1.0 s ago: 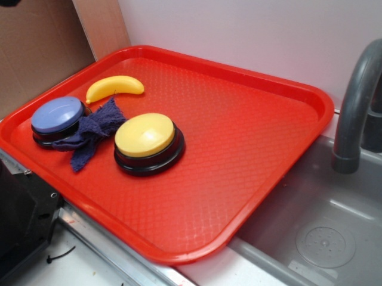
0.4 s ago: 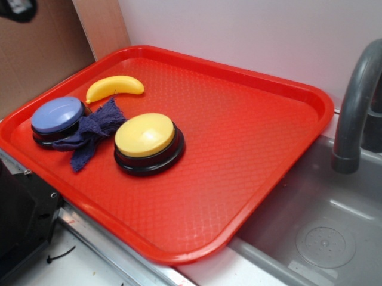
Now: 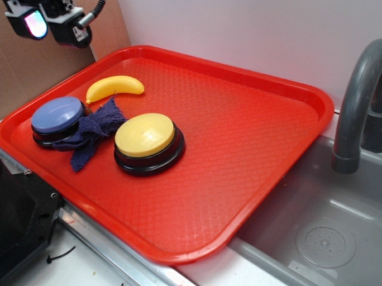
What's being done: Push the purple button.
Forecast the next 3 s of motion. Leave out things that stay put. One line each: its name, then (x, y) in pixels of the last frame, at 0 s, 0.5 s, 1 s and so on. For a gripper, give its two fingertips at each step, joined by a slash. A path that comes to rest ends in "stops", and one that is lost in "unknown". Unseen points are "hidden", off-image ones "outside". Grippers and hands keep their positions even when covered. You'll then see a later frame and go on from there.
robot's right gripper: (43, 37)/(79, 42) (42, 82)/(76, 87) (48, 96)/(81, 107) (53, 100)/(84, 111) (43, 88)/(75, 97) (38, 77)/(71, 86) (33, 67)/(67, 75)

